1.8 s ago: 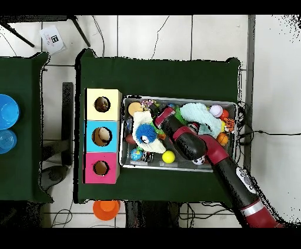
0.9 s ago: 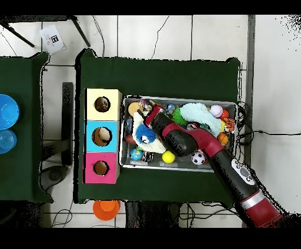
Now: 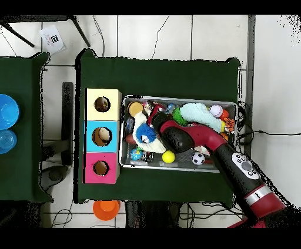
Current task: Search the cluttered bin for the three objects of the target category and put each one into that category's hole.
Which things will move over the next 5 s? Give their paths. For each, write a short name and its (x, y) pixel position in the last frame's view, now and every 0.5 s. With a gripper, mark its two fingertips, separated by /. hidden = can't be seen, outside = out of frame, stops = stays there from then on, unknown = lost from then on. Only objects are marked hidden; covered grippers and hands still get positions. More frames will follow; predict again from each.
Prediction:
multicoloured candy packet: (150, 107) (150, 107) (154, 107) (160, 106) (165, 106) (162, 106) (157, 108) (159, 110) (153, 117) (143, 125) (119, 124)
gripper: (144, 109)/(148, 102) (144, 110)/(147, 102) (147, 110)/(150, 102) (158, 110)/(161, 102) (166, 109)/(171, 102) (161, 107)/(163, 104) (159, 106)/(159, 106) (164, 109)/(164, 109) (157, 117)/(157, 117) (145, 123)/(145, 123) (121, 122)/(121, 122)

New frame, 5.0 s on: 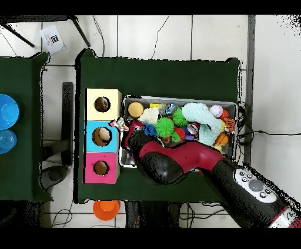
multicoloured candy packet: (119, 124) (102, 123) (95, 123) (99, 124) (94, 126) (92, 123) (92, 121) (92, 119) (95, 113) (98, 113) (98, 113)
gripper: (121, 122)/(121, 122) (97, 120)/(97, 120) (100, 120)/(100, 120) (104, 121)/(104, 121) (98, 124)/(98, 124) (95, 121)/(95, 121) (96, 118)/(96, 118) (96, 117)/(96, 117) (98, 111)/(98, 111) (100, 110)/(100, 110) (101, 111)/(101, 111)

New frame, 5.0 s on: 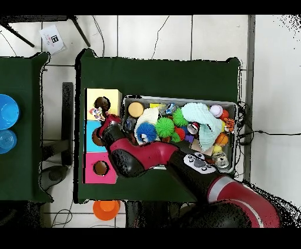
multicoloured candy packet: (98, 113) (96, 109) (95, 109) (94, 110) (91, 111) (91, 112) (92, 110) (99, 106) (103, 108) stops
gripper: (101, 111)/(101, 111) (99, 107)/(99, 107) (99, 107)/(99, 107) (97, 107)/(97, 107) (93, 112)/(97, 104) (93, 112)/(96, 105) (96, 111)/(99, 103) (103, 106)/(106, 99) (107, 106)/(110, 99) (104, 108)/(108, 100) (103, 108)/(108, 100)

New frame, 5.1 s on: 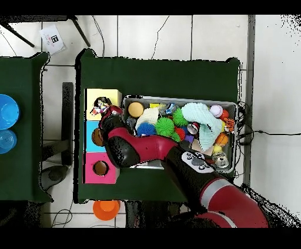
multicoloured candy packet: (100, 109) (100, 108) (97, 108) (92, 110) (88, 116) (86, 122) (85, 124) (86, 120) (86, 114) stops
gripper: (103, 108)/(107, 100) (103, 108)/(108, 100) (99, 108)/(105, 100) (97, 109)/(102, 101) (87, 121)/(92, 113) (85, 127)/(90, 119) (88, 127)/(92, 118) (91, 126)/(96, 117) (94, 119)/(99, 110) (98, 113)/(103, 104) (115, 107)/(120, 99)

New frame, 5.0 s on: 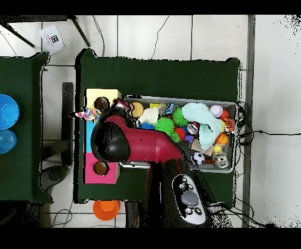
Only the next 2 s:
gripper: (115, 107)/(120, 99) (113, 112)/(118, 104) (110, 114)/(115, 106) (116, 116)/(122, 107) (113, 119)/(118, 110)

